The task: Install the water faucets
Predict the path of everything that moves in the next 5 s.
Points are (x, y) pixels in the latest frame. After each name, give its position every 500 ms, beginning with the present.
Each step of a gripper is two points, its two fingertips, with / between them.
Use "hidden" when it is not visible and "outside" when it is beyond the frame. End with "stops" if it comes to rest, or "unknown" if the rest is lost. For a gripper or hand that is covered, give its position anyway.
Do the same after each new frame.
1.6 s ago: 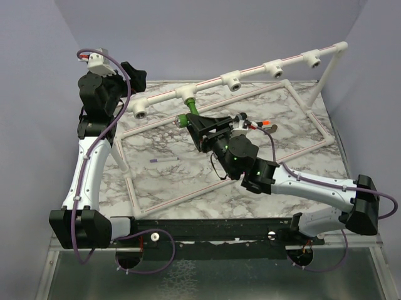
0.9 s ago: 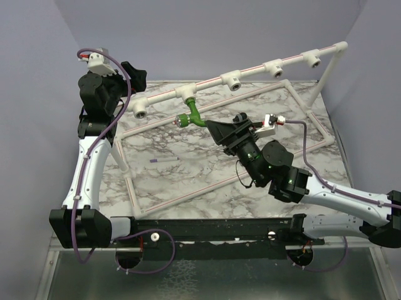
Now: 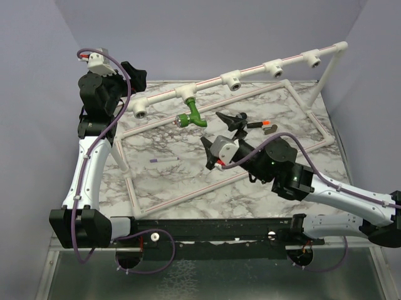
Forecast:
green water faucet: (190, 116) (190, 116) (190, 116) (190, 115) (192, 113) (195, 110) (198, 110) (200, 112) stops
robot's right gripper: (201, 136)/(215, 113) (193, 132)/(198, 112) (191, 123)/(194, 110) (189, 113)/(191, 108) (188, 113)/(193, 108) (187, 111)/(194, 108) (188, 110)/(193, 111) (190, 110)/(192, 113) (190, 110)/(190, 115) (190, 113)/(190, 120) (188, 123)/(191, 131)

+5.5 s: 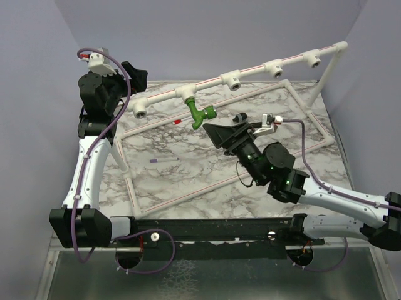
green water faucet: (200, 114) (200, 114) (200, 114) (200, 114) (200, 114) (199, 114) (197, 115) (193, 115) stops
robot's right gripper: (205, 124)/(212, 128) (215, 123)/(232, 114) (209, 132)/(221, 109) (196, 132)/(198, 114) (194, 120)/(194, 109) (194, 114)/(195, 109) (189, 113)/(195, 109) (187, 112)/(193, 111) (188, 112)/(192, 114) (189, 112)/(190, 116) (187, 115)/(189, 122)

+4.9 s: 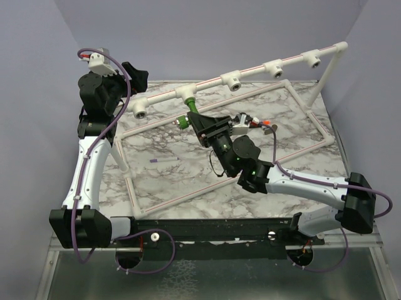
robot's right gripper: (189, 113)/(190, 118) (188, 122)/(194, 129) (197, 125)/(212, 122) (196, 128)/(215, 107) (198, 132)/(203, 110) (191, 121)/(191, 108) (190, 112)/(190, 108) (189, 115)/(192, 108) (186, 118)/(195, 110) (186, 120)/(194, 113) (187, 124)/(203, 107)

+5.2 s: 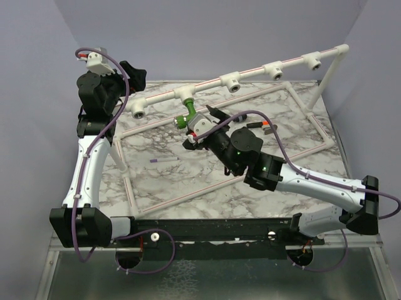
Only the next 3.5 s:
robot's left gripper: (124, 75)/(146, 71) (125, 75)/(146, 71) (128, 77)/(149, 72) (134, 65)/(154, 61) (136, 64)/(156, 62) (163, 73)/(182, 79) (168, 79)/(192, 93) (162, 83)/(185, 101)
robot's right gripper: (188, 125)/(205, 106) (211, 135)/(231, 112) (230, 158)/(250, 139) (242, 149)/(264, 138) (266, 137)/(289, 137) (277, 143)/(299, 146) (271, 142)/(292, 141) (272, 138)/(293, 138)

